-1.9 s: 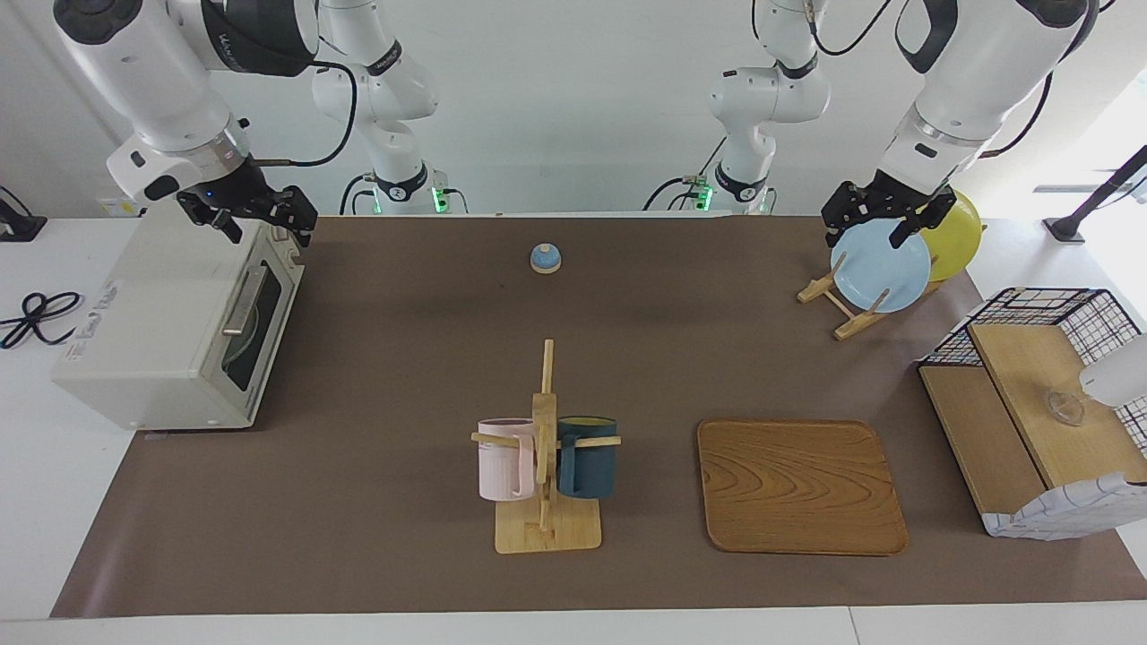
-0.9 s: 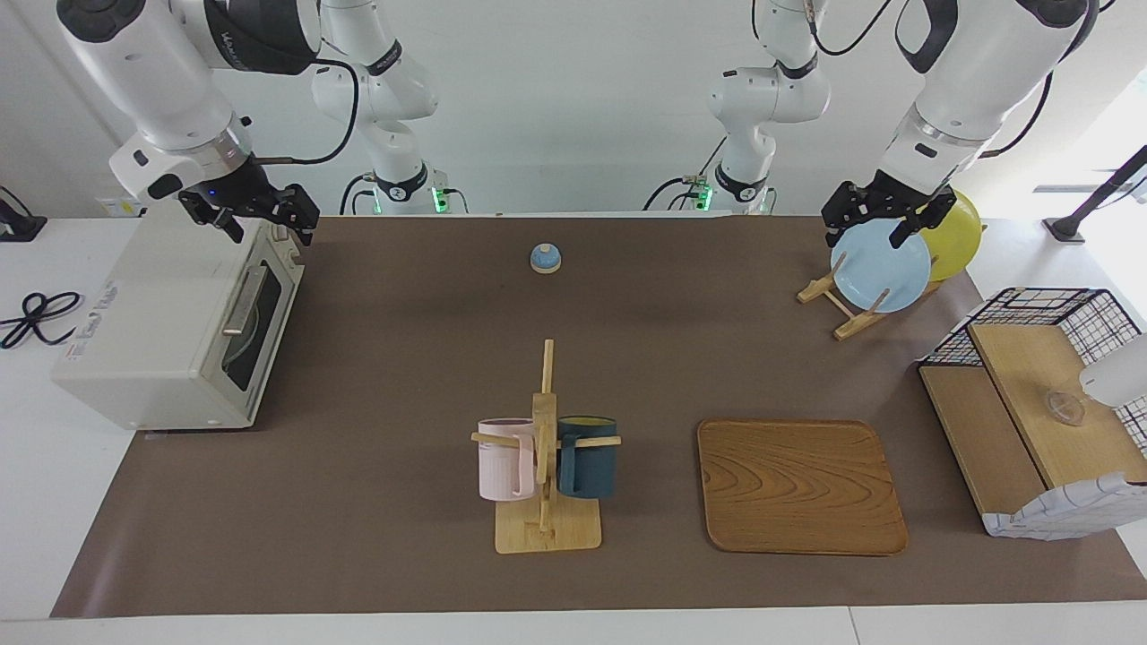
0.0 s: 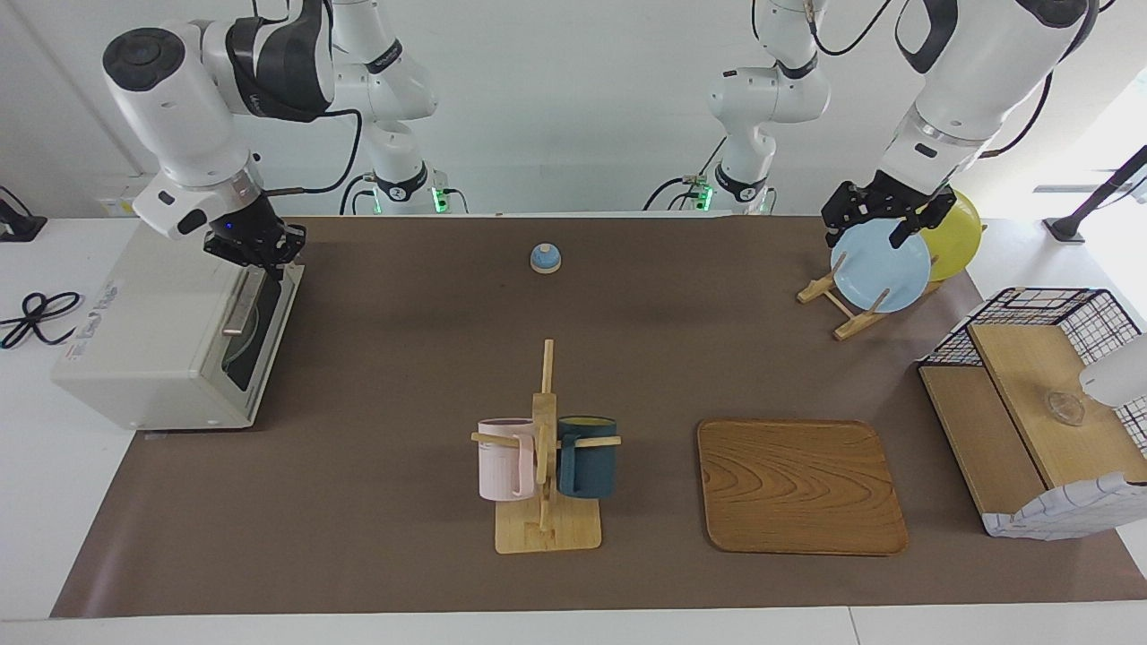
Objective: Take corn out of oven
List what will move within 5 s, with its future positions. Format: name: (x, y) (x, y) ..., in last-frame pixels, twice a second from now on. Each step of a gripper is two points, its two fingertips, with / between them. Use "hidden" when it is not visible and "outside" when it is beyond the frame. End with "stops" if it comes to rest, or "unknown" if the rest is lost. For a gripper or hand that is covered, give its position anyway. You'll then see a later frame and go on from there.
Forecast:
oven door with glass window: (255, 331) (255, 331) (255, 331) (255, 331) (255, 331) (258, 330) (268, 330) (286, 333) (302, 339) (307, 345) (315, 352)
yellow corn cob: hidden hidden hidden hidden hidden hidden hidden (226, 327) (232, 328) (236, 328) (251, 331)
robot's right gripper: (276, 276)/(276, 276) (247, 293)/(248, 293) (251, 294)/(252, 294) (251, 294)/(251, 294) (251, 295)/(252, 295) (264, 297)/(265, 297) (282, 301)/(282, 301) (318, 316)/(318, 316) (340, 333)/(341, 332) (350, 341)/(350, 341) (366, 361)/(366, 361)

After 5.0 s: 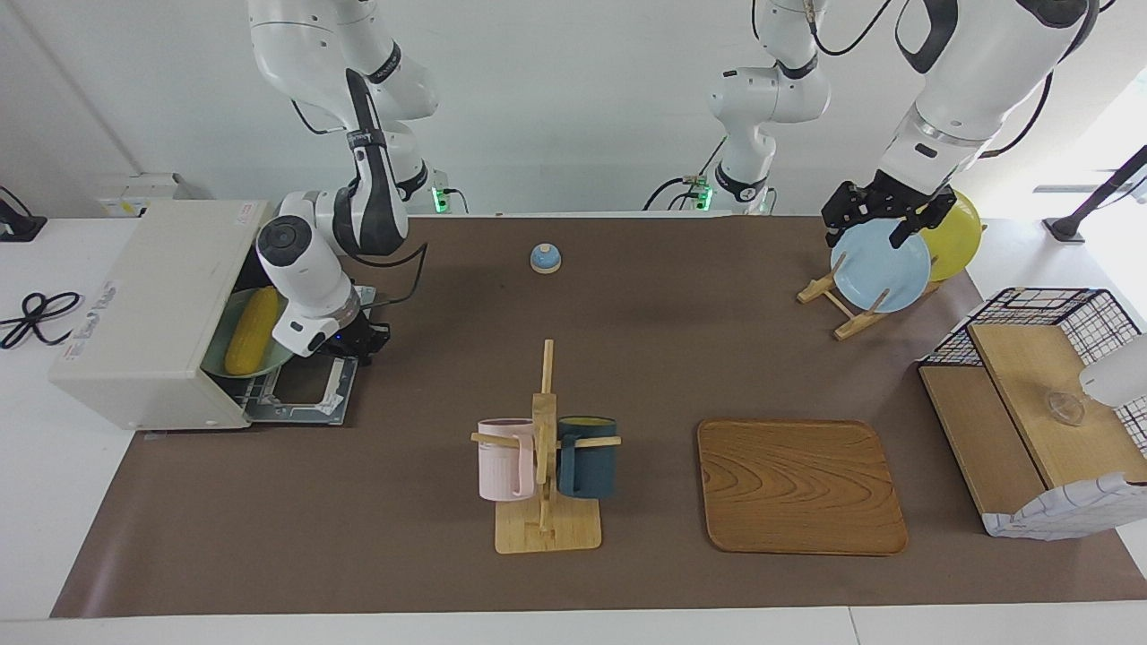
robot's right gripper: (365, 362)/(366, 362) (365, 362)/(366, 362) (366, 362)/(367, 362) (369, 363)/(369, 363) (369, 357)/(370, 357) (332, 322)/(339, 321) (304, 320)/(326, 318) (297, 324)/(319, 322) (296, 323)/(318, 321) (294, 323)/(315, 321) (303, 321)/(306, 321)

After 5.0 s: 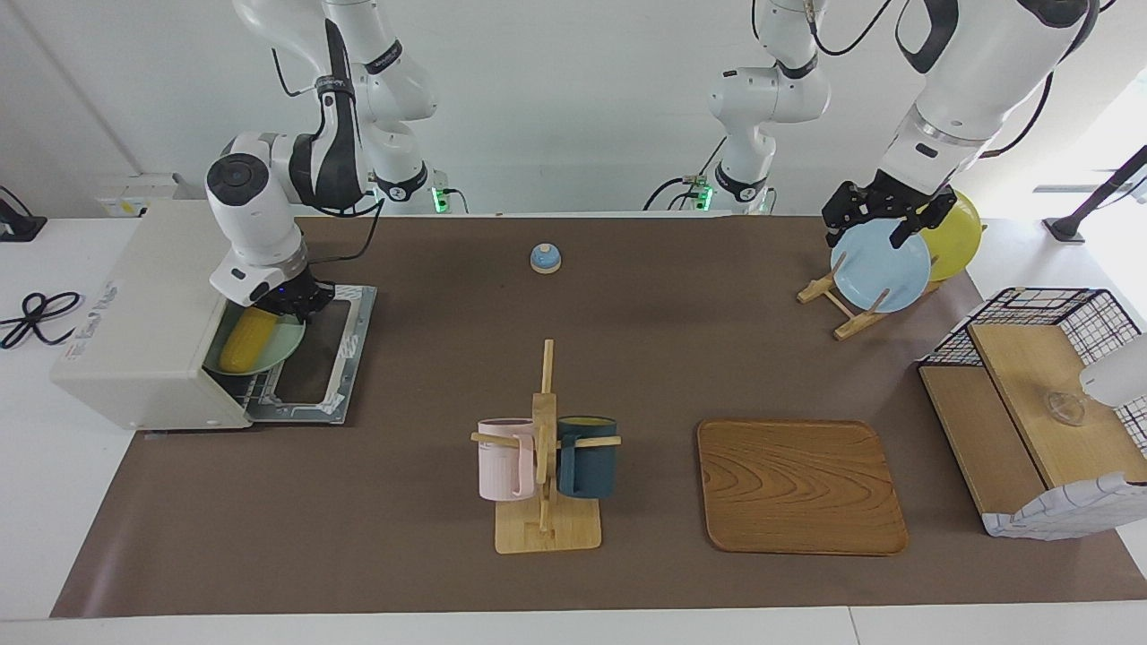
light green plate: (255, 333) (272, 332) (322, 308) (395, 296) (478, 301) (551, 326) (563, 333) stops
yellow corn cob: (253, 330) (275, 330) (324, 306) (396, 294) (478, 300) (551, 324) (557, 330) (558, 335) stops
robot's left gripper: (836, 243)/(895, 242) (836, 243)/(895, 242) (836, 243)/(896, 242) (851, 244)/(910, 243) (852, 245)/(911, 243) (869, 249)/(928, 246) (880, 251)/(938, 246) (880, 251)/(938, 246) (880, 251)/(938, 246) (863, 254)/(922, 251) (765, 268)/(824, 268)
robot's right gripper: (303, 321)/(306, 321) (324, 315)/(326, 315) (376, 295)/(377, 295) (440, 281)/(442, 281) (528, 284)/(529, 283) (596, 317)/(597, 317) (606, 323)/(607, 323) (605, 327)/(607, 327) (600, 325)/(627, 322) (555, 296)/(588, 295) (413, 273)/(452, 274)

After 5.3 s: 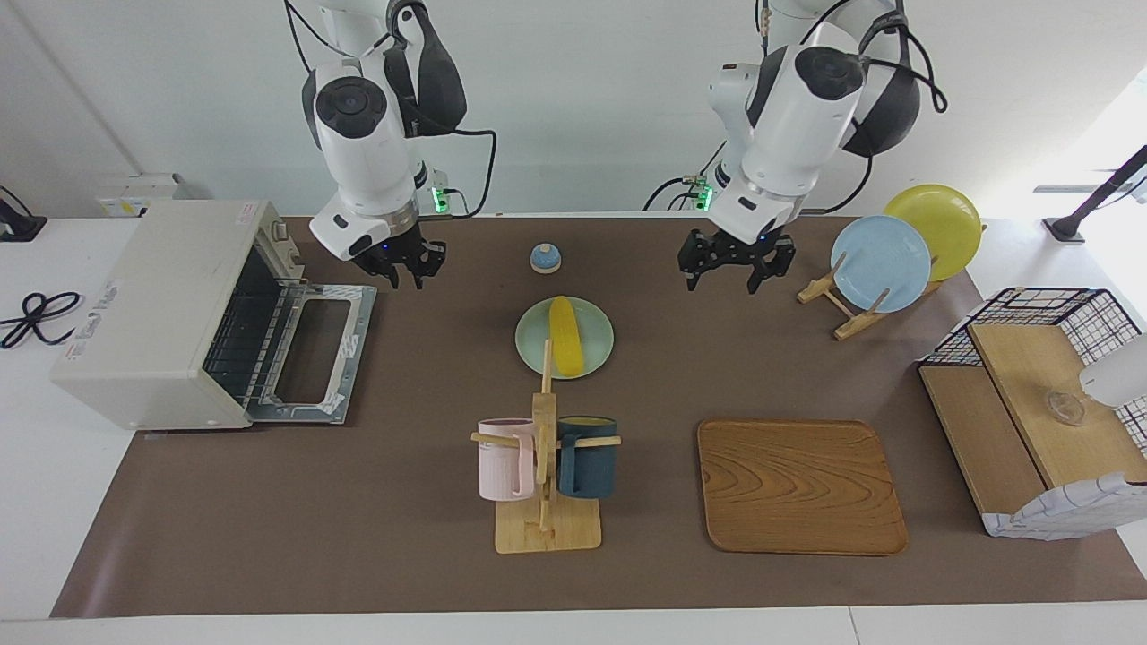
oven door with glass window: (315, 353) (315, 353) (315, 353) (315, 353) (315, 353) (312, 350) (290, 335) (269, 332) (255, 331) stops
yellow corn cob: (565, 337) (565, 337) (565, 337) (565, 337) (566, 337) (569, 337) (593, 337) (672, 368) (745, 406) (771, 449) (773, 472)
robot's left gripper: (694, 289)/(750, 291) (600, 338)/(651, 340) (567, 355)/(615, 358) (557, 349)/(603, 353) (550, 346)/(596, 350) (555, 348)/(582, 351) (571, 347)/(599, 348) (662, 372)/(693, 370) (730, 421)/(761, 417) (761, 467)/(791, 462) (760, 491)/(790, 487)
robot's right gripper: (396, 285)/(420, 286) (425, 304)/(425, 304) (402, 314)/(402, 314) (382, 315)/(382, 315) (375, 315)/(375, 315) (371, 308)/(372, 309) (336, 288)/(337, 288) (274, 267)/(274, 267) (257, 261)/(257, 261) (256, 246)/(257, 246) (277, 226)/(279, 226)

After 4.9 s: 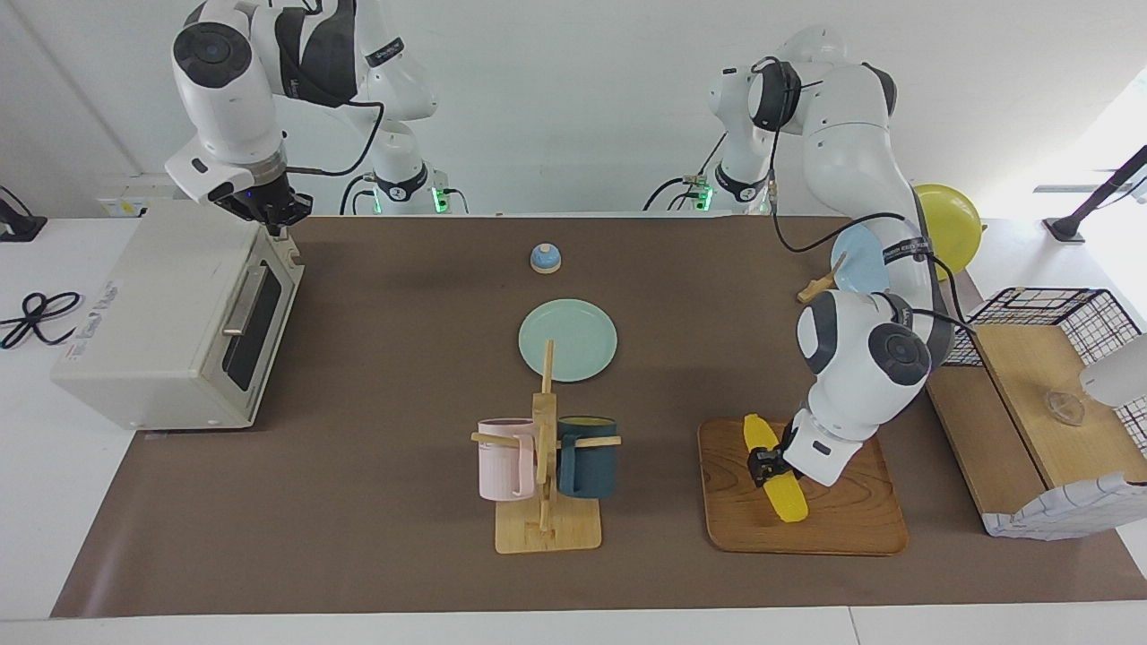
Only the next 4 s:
robot's left gripper: (763, 484)/(792, 480) (759, 500)/(788, 497) (752, 498)/(802, 495) (762, 485)/(814, 482) (823, 419)/(880, 413) (843, 317)/(902, 311) (839, 248)/(895, 242) (828, 247)/(885, 242) (836, 238)/(893, 233)
robot's right gripper: (274, 230)/(275, 231) (278, 215)/(302, 216) (255, 210)/(316, 211) (245, 228)/(310, 228) (244, 228)/(309, 228) (227, 224)/(291, 226) stops

